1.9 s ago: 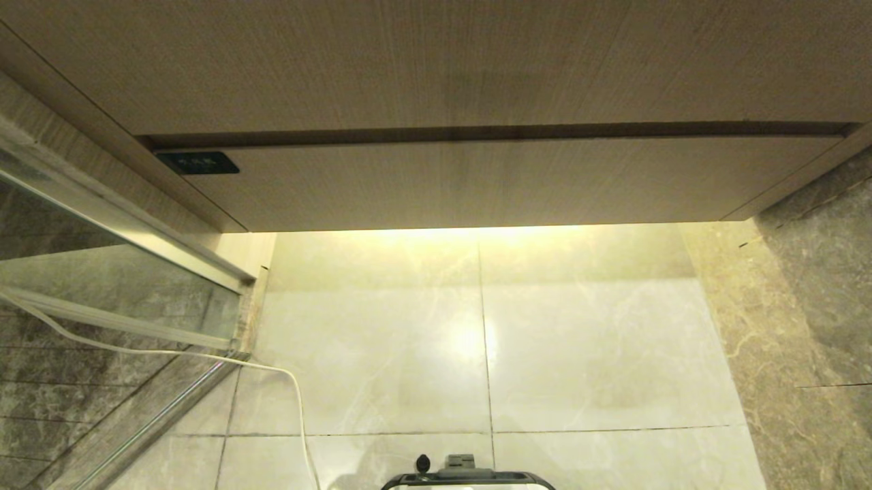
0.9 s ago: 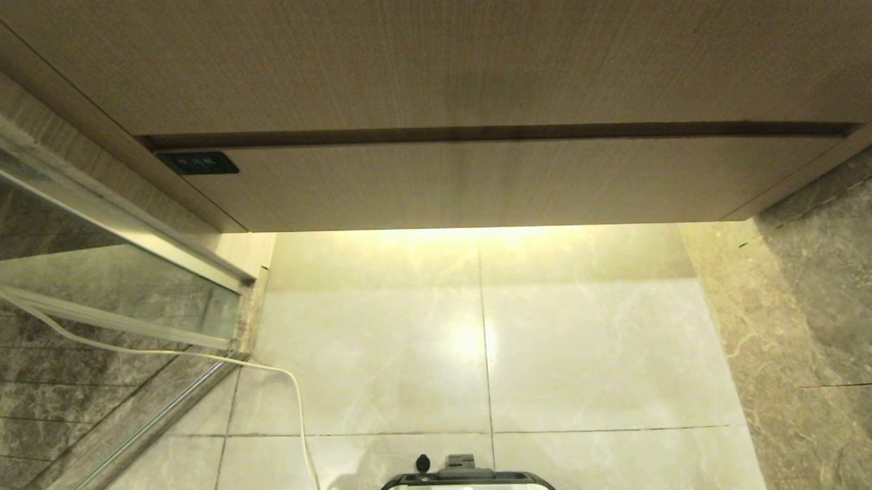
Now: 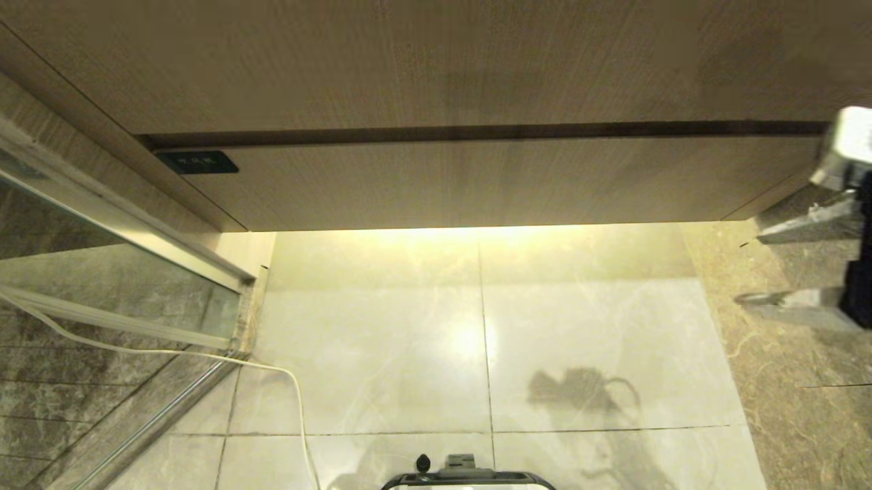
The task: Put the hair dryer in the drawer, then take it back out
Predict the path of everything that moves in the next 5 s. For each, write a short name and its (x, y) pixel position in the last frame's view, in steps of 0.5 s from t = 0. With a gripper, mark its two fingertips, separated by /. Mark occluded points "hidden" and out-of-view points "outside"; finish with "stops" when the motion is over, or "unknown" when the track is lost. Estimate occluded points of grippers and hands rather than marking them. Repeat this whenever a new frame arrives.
robot's right gripper: (743, 309)/(763, 242) (593, 254)/(638, 186) (555, 217)/(605, 150) (547, 201)/(597, 136) (564, 220)/(602, 150) (569, 226)/(599, 149) (557, 218)/(585, 145) (546, 208)/(573, 139) (557, 239)/(577, 175) (577, 250)/(600, 184) (573, 219)/(604, 149)

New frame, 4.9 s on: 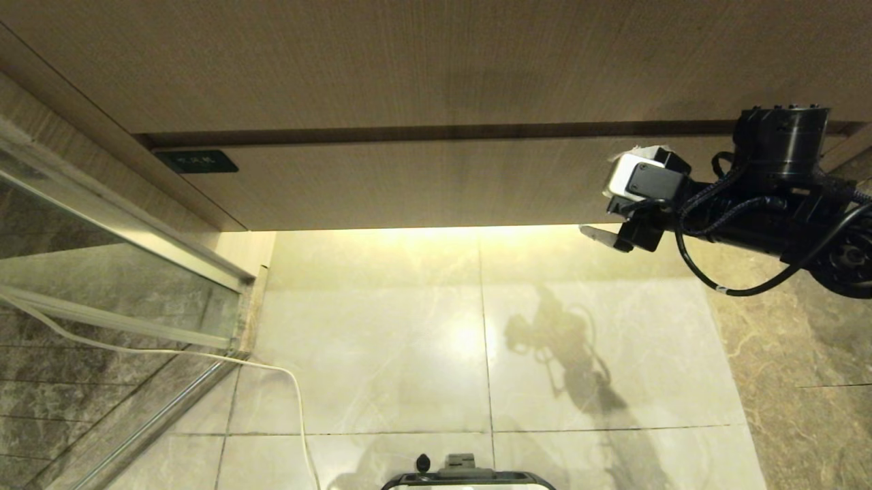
wooden drawer: (493, 181) (493, 181) (493, 181) (493, 181) (493, 193) (493, 206) (493, 214) (493, 230) (493, 254) (495, 283) (496, 296)
robot's right gripper: (579, 228)/(608, 159) (556, 210)/(588, 138) (536, 196)/(568, 127) (524, 200)/(555, 134) (525, 217)/(552, 154) (542, 247)/(568, 187) (554, 254)/(583, 192) (629, 282)/(666, 208) (744, 384)/(791, 300) (838, 428)/(867, 391) outside

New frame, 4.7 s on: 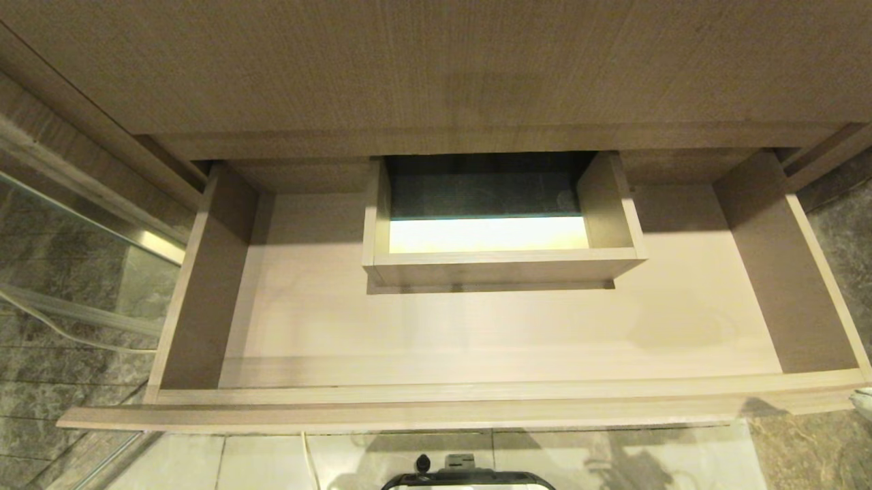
wooden drawer: (496, 293) (497, 298) (497, 303) (497, 304) (497, 304) (497, 304) (446, 311) (391, 318) (423, 312) (541, 312) (620, 327)
robot's right gripper: (862, 408)/(864, 406) outside outside outside stops

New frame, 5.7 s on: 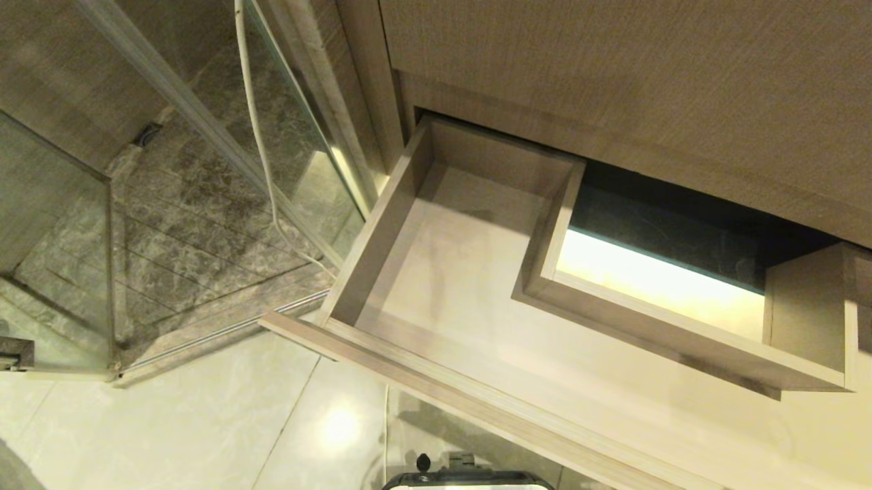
wooden drawer: (627, 329) (612, 335) (598, 339) (587, 343) (576, 348) (570, 350) (568, 358) (569, 372) (573, 386) (576, 399) (578, 406)
white hair dryer: hidden hidden hidden (579, 3) (525, 21) (518, 47) (519, 69) (520, 87) (524, 109) (527, 130) (529, 140)

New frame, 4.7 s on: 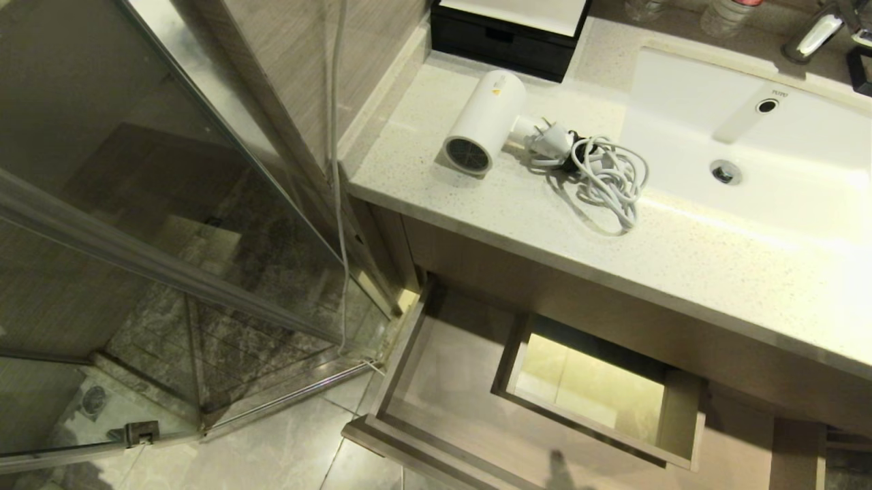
wooden drawer: (578, 406) (578, 406) (579, 416) (581, 423) stops
white hair dryer: (529, 140) (529, 140) (532, 154) (535, 165) stops
robot's right gripper: outside outside outside outside outside outside outside (718, 302)/(706, 223) (615, 235)/(633, 145) (598, 262)/(604, 165) (607, 290)/(606, 192)

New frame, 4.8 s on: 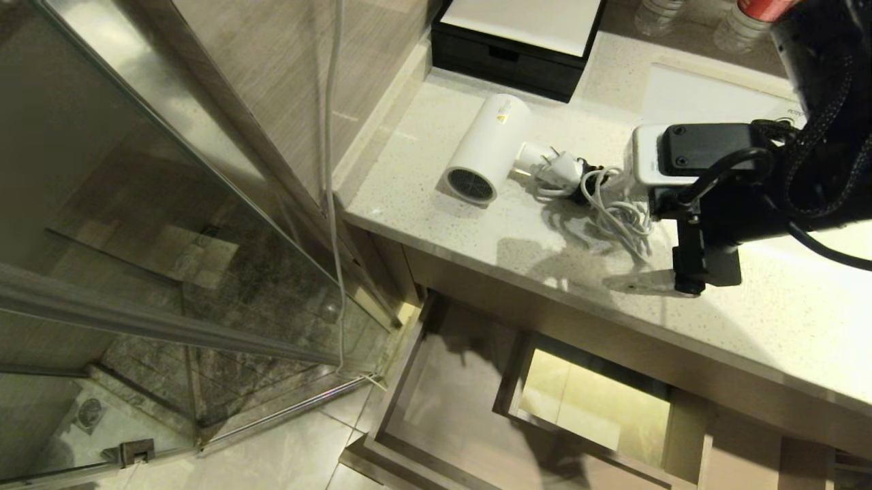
white hair dryer: (535, 167) (535, 167) (535, 167) (535, 167) (535, 167) (535, 167) (535, 167) (538, 167) (548, 167) (590, 170) (663, 174)
robot's right gripper: (605, 287)/(604, 189) (604, 280)/(605, 184) (607, 275)/(613, 179) (609, 250)/(627, 152) (574, 226)/(595, 136) (556, 227)/(575, 143) (547, 219)/(570, 142) (549, 219)/(572, 146) (564, 198)/(575, 164) (591, 189)/(605, 155) (661, 184)/(681, 151)

